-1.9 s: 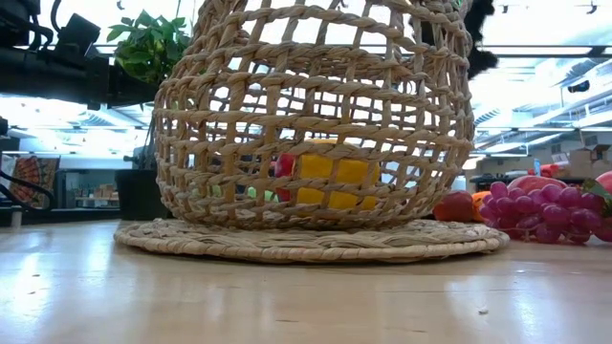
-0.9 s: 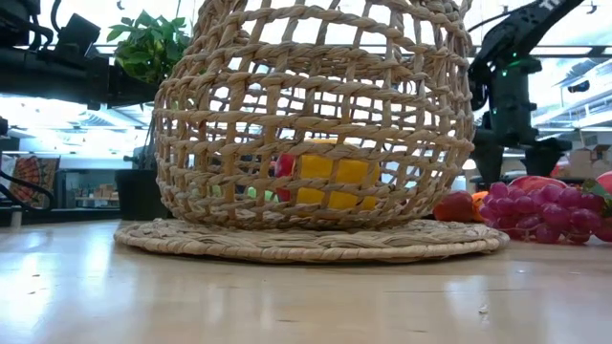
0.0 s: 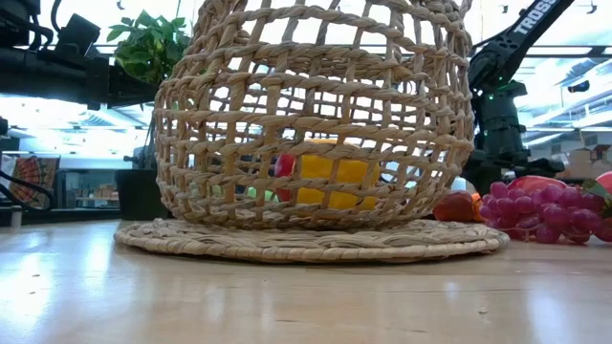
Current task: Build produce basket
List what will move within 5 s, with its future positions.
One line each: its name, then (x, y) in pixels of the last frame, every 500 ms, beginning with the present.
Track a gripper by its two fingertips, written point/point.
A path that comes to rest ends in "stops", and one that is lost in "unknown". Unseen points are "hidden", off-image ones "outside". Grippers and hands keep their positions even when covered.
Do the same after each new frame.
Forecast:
red-yellow nectarine: hidden hidden (449, 132) (397, 41) hidden hidden hidden hidden hidden (348, 61) (355, 97)
robot's right gripper: (493, 217)/(527, 220) (483, 201)/(516, 209) (417, 130)/(439, 153) (386, 20)/(389, 55) outside outside outside outside outside (330, 7)/(325, 33) (368, 126)/(356, 133)

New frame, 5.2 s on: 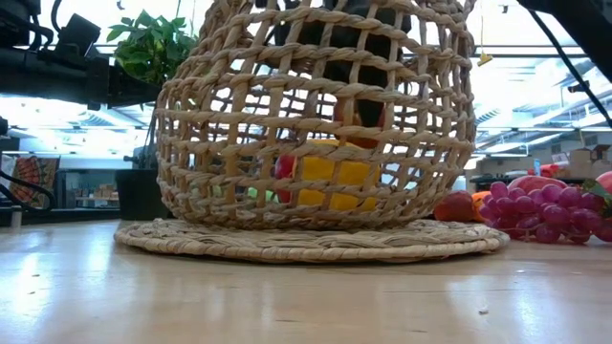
red-yellow nectarine: (360, 121) (340, 115) (381, 126) (374, 171) (371, 189) stops
robot's right gripper: (371, 129)/(358, 136) (350, 121)/(342, 129) (390, 130)/(377, 143) (368, 94)/(362, 117) outside/(327, 7) outside/(391, 10) (377, 38)/(398, 57) (386, 100)/(405, 115) (372, 157)/(394, 165) (366, 189)/(391, 194) (371, 202)/(396, 205)

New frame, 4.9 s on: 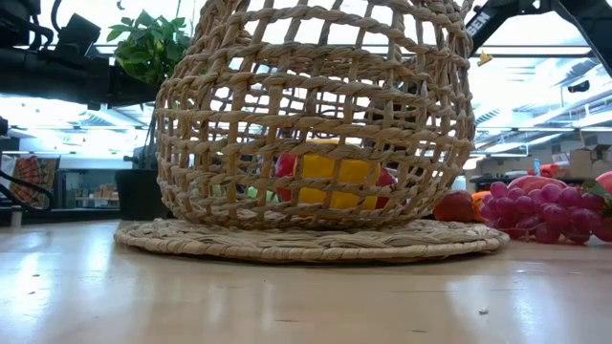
dark red apple: hidden hidden hidden hidden (347, 98) (339, 26) (334, 2) (325, 2) (316, 2) (304, 0) (303, 0)
robot's right gripper: (369, 201)/(395, 205) (375, 203)/(396, 206) (374, 194)/(394, 199) (367, 166)/(387, 178) (339, 65)/(345, 97) outside/(333, 28) outside/(320, 9) outside/(323, 7) outside/(308, 6) outside outside

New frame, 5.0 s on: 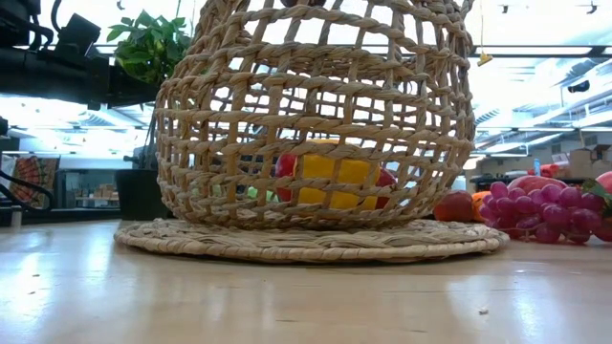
dark red apple: (303, 0) (311, 4) (325, 32) (388, 109) (394, 184) stops
robot's right gripper: outside outside/(313, 6) outside/(311, 41) (376, 55)/(372, 95) outside/(349, 46) outside/(366, 16) (383, 45)/(402, 65) (398, 89)/(418, 106) (415, 119)/(436, 126) (433, 172)/(449, 170) (440, 190)/(451, 188)

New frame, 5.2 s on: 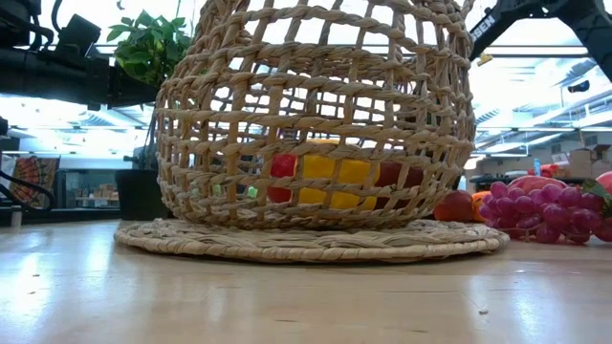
robot's right gripper: (443, 192)/(455, 192) (443, 198)/(455, 198) (448, 206)/(458, 205) (445, 198)/(457, 201) (401, 118)/(420, 138) (365, 2)/(376, 38) outside outside outside outside outside

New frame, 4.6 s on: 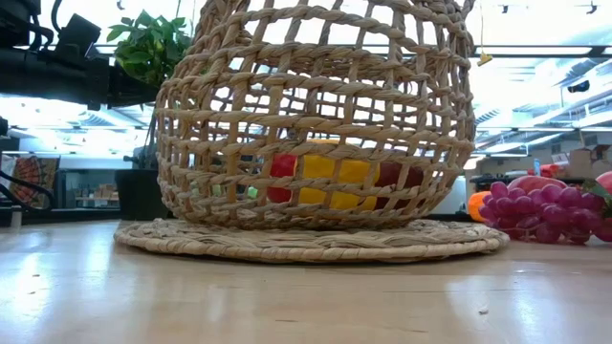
reddish-brown pear: hidden hidden hidden hidden hidden (327, 40) (319, 90) (317, 124) (315, 161) (314, 183) (314, 183)
bright red pepper: (296, 178) (296, 178) (296, 178) (296, 178) (296, 178) (296, 178) (298, 174) (294, 172) (252, 173) (227, 173) (228, 173)
robot's right gripper: outside outside outside outside outside (320, 12)/(333, 51) (321, 80)/(329, 98) (317, 89)/(330, 104) outside/(315, 23) (339, 13)/(357, 37) (344, 93)/(357, 108)

